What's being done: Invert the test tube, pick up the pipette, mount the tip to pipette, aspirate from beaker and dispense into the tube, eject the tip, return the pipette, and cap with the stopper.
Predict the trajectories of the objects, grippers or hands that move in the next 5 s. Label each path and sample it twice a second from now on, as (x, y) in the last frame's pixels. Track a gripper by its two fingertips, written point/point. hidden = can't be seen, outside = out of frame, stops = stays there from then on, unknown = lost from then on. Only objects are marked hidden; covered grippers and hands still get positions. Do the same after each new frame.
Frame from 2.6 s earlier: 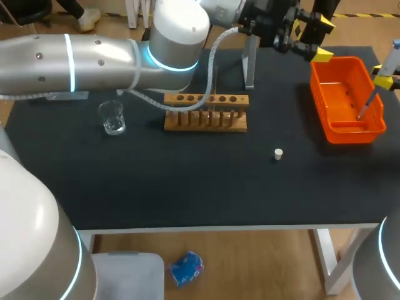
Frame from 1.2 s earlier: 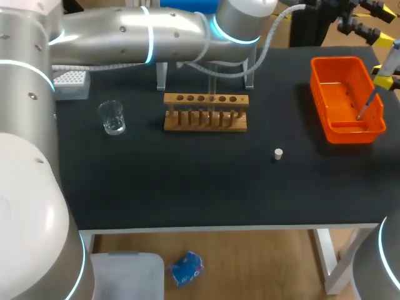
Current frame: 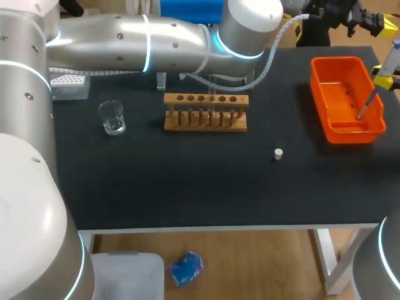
clear pipette tip: (362, 112) (362, 112) (362, 112) (362, 112) (362, 112) (362, 112) (362, 113) (362, 113) (362, 114) (357, 119) (350, 128)
robot's left gripper: (398, 30)/(398, 30) outside outside outside outside outside outside outside outside (399, 45)/(399, 45) (399, 48)/(399, 48)

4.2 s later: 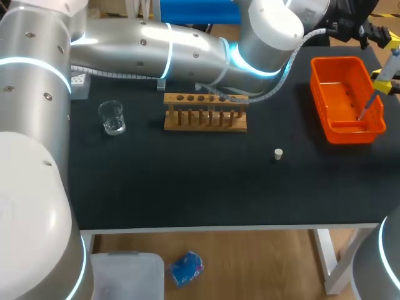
grey and blue pipette: (386, 74) (386, 76) (386, 76) (386, 72) (386, 71) (386, 71) (386, 71) (385, 71) (380, 72) (344, 88) (343, 91)
clear pipette tip: (362, 114) (355, 122) (349, 128) hidden hidden hidden hidden hidden hidden hidden hidden
robot's left gripper: outside (399, 47)/(399, 47) (399, 46)/(399, 46) outside (399, 19)/outside (375, 22)/(382, 44) (367, 25)/(375, 47) (325, 68)/(335, 94) (299, 87)/(307, 114) (293, 88)/(302, 115) (289, 90)/(299, 118)
robot's right gripper: (371, 82)/(369, 75) (371, 83)/(369, 77) (371, 82)/(369, 76) (372, 79)/(370, 72) (372, 78)/(370, 71) (372, 78)/(370, 71) (372, 78)/(370, 71) (372, 78)/(370, 71) (365, 82)/(363, 75) (327, 105)/(324, 98) (327, 106)/(324, 99)

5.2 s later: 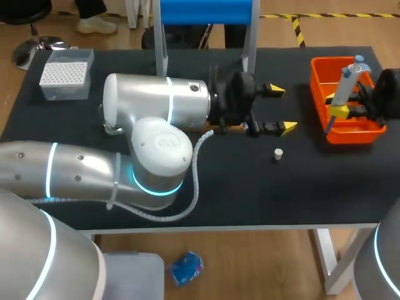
grey and blue pipette: (343, 92) (323, 103) (298, 109) (298, 109) (291, 113) (261, 119) (254, 121) (248, 124) (241, 126) stops
robot's left gripper: (285, 94)/(296, 123) (284, 97)/(296, 126) (284, 97)/(296, 125) (285, 98)/(296, 126) (272, 104)/(282, 132) (252, 110)/(262, 139) (243, 113)/(254, 141) (242, 113)/(253, 141) (243, 113)/(254, 141) (242, 113)/(253, 141) (244, 117)/(251, 137)
robot's right gripper: (326, 109)/(323, 102) (307, 121)/(303, 114) (285, 127)/(281, 120) (285, 126)/(281, 119) (277, 130)/(273, 123) (249, 136)/(246, 129) (242, 137)/(239, 130) (239, 139)/(236, 132) (229, 142)/(226, 135) stops

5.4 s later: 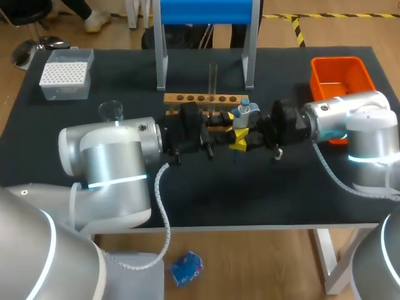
grey and blue pipette: (241, 128) (241, 129) (241, 129) (241, 129) (231, 123) (200, 101) (184, 93) (169, 75) (153, 53) (147, 44) (148, 44)
robot's left gripper: (245, 120)/(249, 131) (246, 123)/(249, 130) (246, 123)/(249, 131) (246, 123)/(249, 131) (240, 119)/(243, 126) (205, 97)/(209, 104) (186, 88)/(190, 95) (165, 75)/(169, 81) (148, 45)/(153, 51) (150, 37)/(156, 43) (150, 38)/(156, 43)
robot's right gripper: (227, 144)/(224, 136) (228, 148)/(222, 131) (239, 146)/(231, 120) (269, 132)/(262, 105) (270, 132)/(263, 105) (270, 132)/(263, 105) (270, 132)/(263, 105) (271, 119)/(269, 94) (266, 92)/(271, 68) (254, 78)/(259, 55) (248, 58)/(256, 36)

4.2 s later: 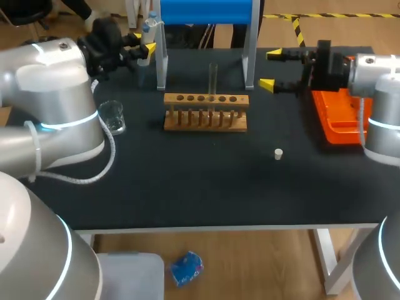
grey and blue pipette: (147, 44) (148, 44) (148, 43) (149, 41) (151, 32) (157, 20) (162, 15) (163, 14) (164, 14) (166, 13) (170, 11)
robot's left gripper: (149, 39)/(154, 44) (150, 37)/(156, 43) (151, 38)/(156, 43) (151, 37)/(156, 43) (152, 25)/(158, 30) (158, 14)/(164, 18) (163, 9)/(170, 12) (164, 9)/(170, 12) (164, 9)/(170, 12) (165, 4)/(172, 7) (169, 3)/(176, 5)
robot's right gripper: (258, 81)/(264, 57) (255, 78)/(260, 55) (239, 51)/(248, 30) (230, 48)/(238, 28) (231, 48)/(238, 28) (231, 48)/(238, 28) (230, 48)/(238, 28) (223, 41)/(231, 20) (220, 39)/(228, 18) stops

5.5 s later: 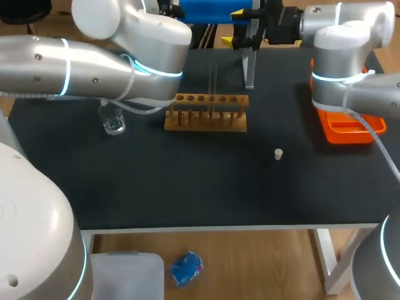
grey and blue pipette: (174, 10) hidden hidden hidden hidden hidden hidden hidden (174, 26) stops
robot's left gripper: (171, 7)/(178, 9) (171, 9)/(178, 10) (172, 9)/(179, 10) (171, 12)/(178, 13) (171, 14)/(178, 15) (165, 15)/(183, 17) (163, 10)/(189, 12) outside/(191, 2) (159, 6)/(180, 25) (153, 14)/(167, 37) (153, 14)/(165, 38)
robot's right gripper: (220, 39)/(228, 18) (220, 39)/(228, 18) (220, 39)/(228, 18) (220, 39)/(228, 18) (220, 39)/(228, 18) (220, 39)/(228, 18) (220, 39)/(228, 18) (220, 39)/(228, 18) (218, 40)/(226, 19) (240, 62)/(242, 39) (246, 63)/(248, 40)

